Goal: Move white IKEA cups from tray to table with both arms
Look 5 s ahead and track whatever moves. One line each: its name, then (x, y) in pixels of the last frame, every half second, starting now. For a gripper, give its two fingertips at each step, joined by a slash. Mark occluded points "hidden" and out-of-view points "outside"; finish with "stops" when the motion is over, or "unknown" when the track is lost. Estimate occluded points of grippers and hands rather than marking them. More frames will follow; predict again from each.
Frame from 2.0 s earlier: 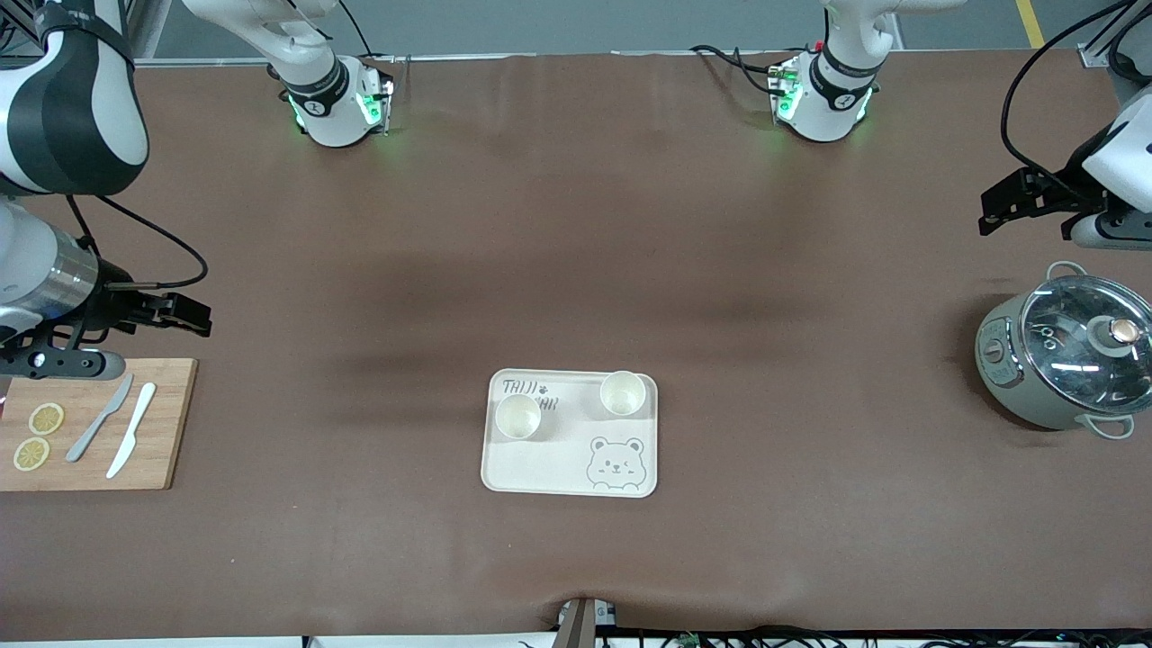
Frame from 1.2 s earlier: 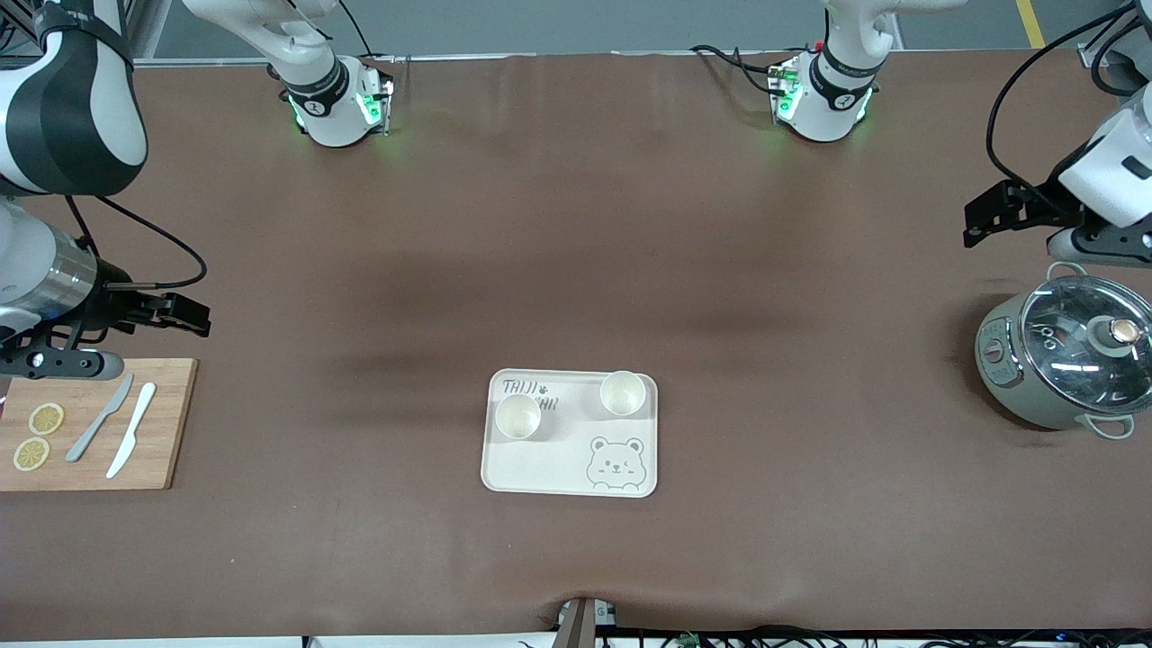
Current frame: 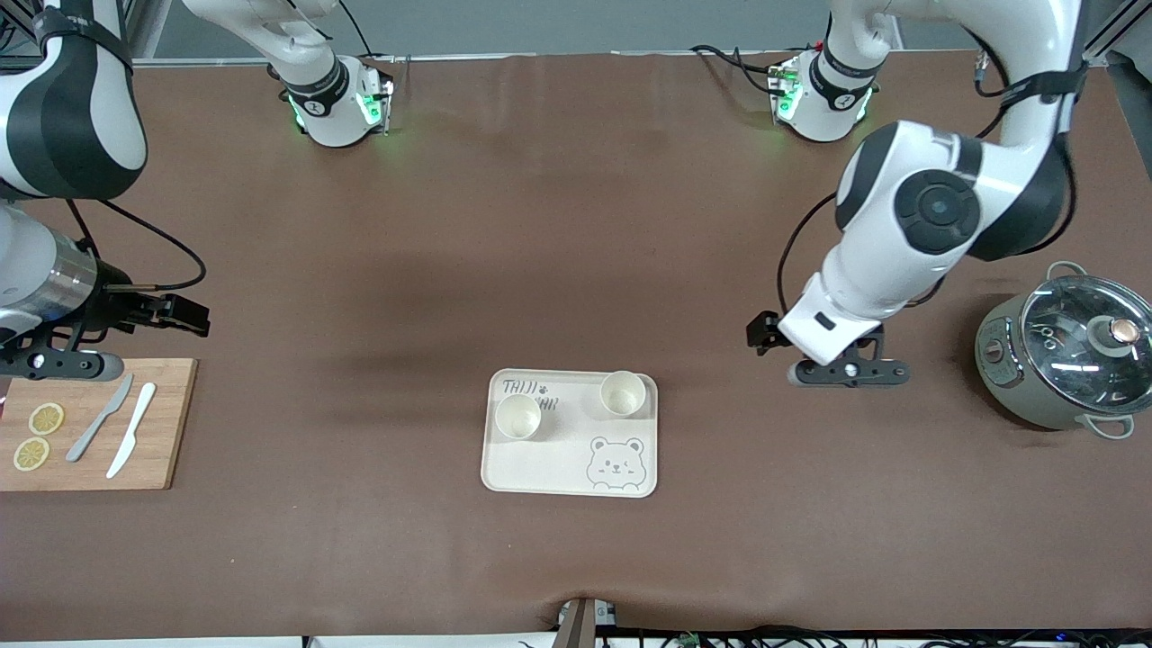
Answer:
robot's left gripper: (761, 349)/(823, 350) (698, 344)/(753, 348) (656, 348)/(709, 354) (634, 369)/(687, 376) (628, 392)/(680, 399) (629, 405)/(680, 411) (623, 404)/(674, 408) (613, 397)/(663, 400) (618, 402)/(668, 406) stops

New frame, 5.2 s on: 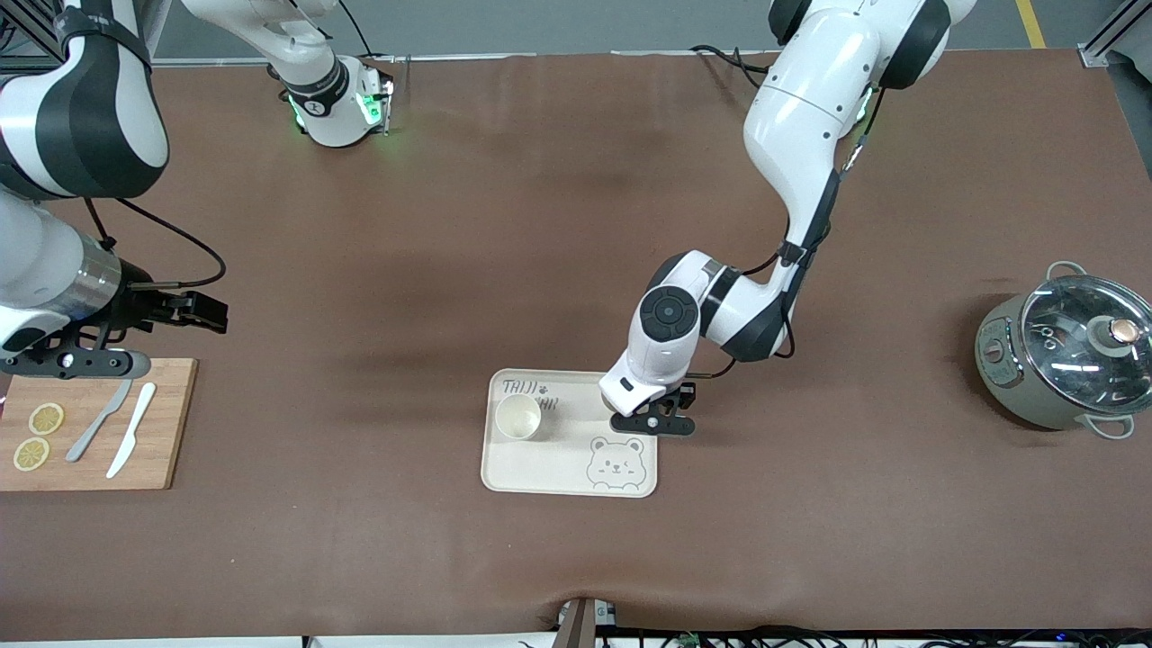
white cup: hidden hidden hidden (626, 394) (644, 381) (701, 358) (776, 339) (837, 326) (871, 322) stops
robot's left gripper: (626, 405)/(665, 408) (642, 408)/(645, 408) (643, 408)/(645, 408) (645, 407)/(648, 407) (663, 392)/(666, 392) (721, 364)/(724, 365) (798, 341)/(802, 341) (862, 330)/(864, 330) (896, 336)/(899, 336) (910, 338)/(913, 338) (896, 335)/(898, 336)
robot's right gripper: (155, 326)/(223, 326) (156, 325)/(223, 326) (156, 325)/(223, 326) (156, 325)/(223, 325) (156, 325)/(224, 325) (157, 325)/(224, 325) (166, 323)/(233, 325) (274, 315)/(338, 327) (372, 352)/(429, 365) (437, 373)/(489, 386) (450, 387)/(500, 401)

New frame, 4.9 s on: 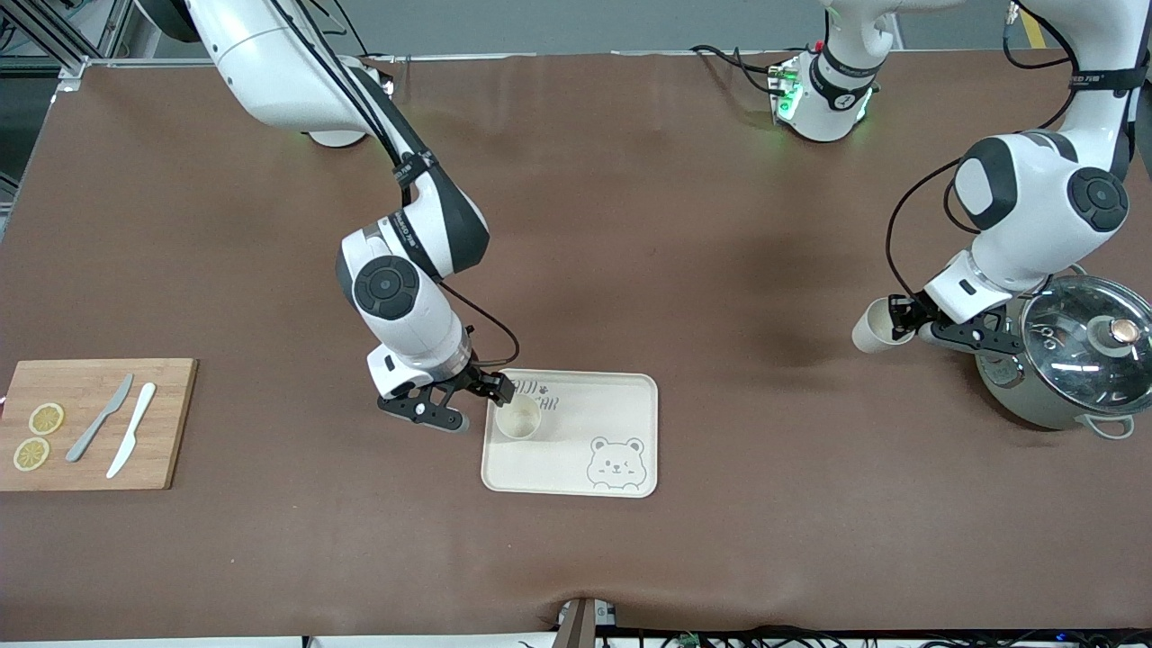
white cup: (518, 418) (518, 418) (518, 418) (518, 418) (518, 418) (518, 418) (512, 421) (510, 421) (510, 421) (508, 416) (472, 385)
robot's left gripper: (896, 336)/(898, 337) (890, 330)/(892, 330) (890, 333)/(892, 334) (883, 337)/(885, 338) (878, 338)/(880, 339) (878, 338)/(880, 339) (878, 339)/(880, 339) (878, 339)/(880, 339) (860, 339)/(871, 342) (856, 338)/(883, 346) (858, 340)/(886, 348)
robot's right gripper: (450, 387)/(500, 400) (452, 397)/(501, 410) (454, 407)/(502, 420) (460, 411)/(507, 423) (466, 410)/(512, 422) (472, 412)/(515, 422) (486, 417)/(503, 421) (493, 419)/(497, 420) (495, 419)/(496, 420) (497, 417)/(499, 417) (474, 383)/(476, 384)

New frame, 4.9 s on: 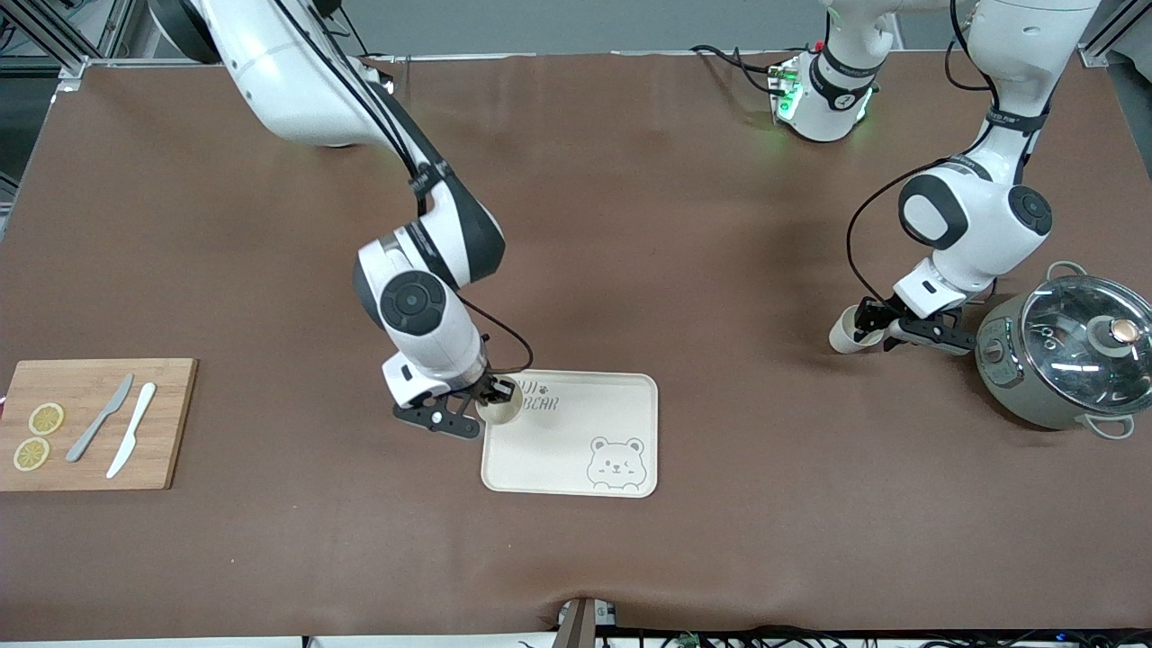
white cup: (499, 401) (398, 340) (344, 329) (308, 335) (312, 349) (314, 366) (317, 382) stops
robot's left gripper: (858, 339)/(885, 347) (860, 338)/(888, 346) (882, 322)/(913, 330) (892, 316)/(928, 324) (908, 310)/(957, 319) (902, 314)/(960, 322) (913, 321)/(972, 326) (914, 319)/(975, 322) (910, 300)/(973, 302) (932, 284)/(1001, 285) (953, 265)/(1027, 267)
robot's right gripper: (483, 398)/(485, 398) (390, 332)/(393, 332) (280, 323)/(282, 323) (274, 338)/(276, 338) (295, 353)/(296, 353) (297, 372)/(299, 372) (303, 388)/(304, 388) (290, 390)/(310, 389) (254, 392)/(302, 389) (235, 369)/(286, 365) (182, 300)/(241, 297)

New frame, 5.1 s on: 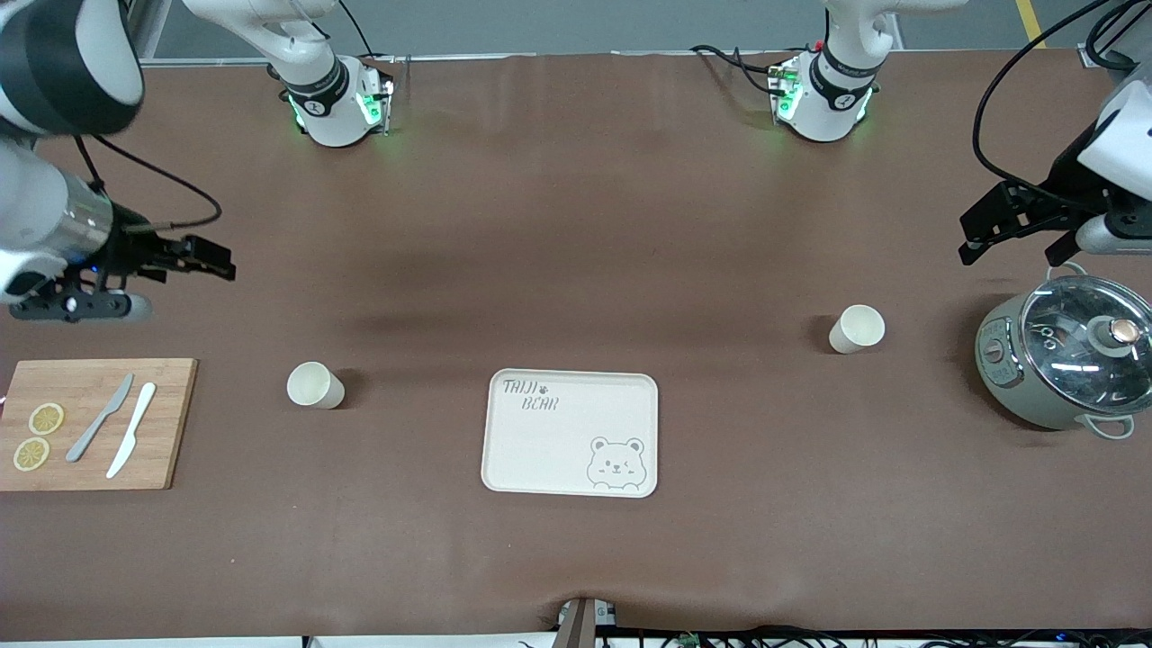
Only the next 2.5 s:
robot's left gripper: (965, 260)/(1044, 261) (952, 261)/(1033, 269) stops
robot's right gripper: (168, 275)/(231, 273) (82, 235)/(157, 236) (42, 230)/(118, 232) (36, 229)/(113, 231) (15, 226)/(91, 231) (11, 225)/(88, 230)

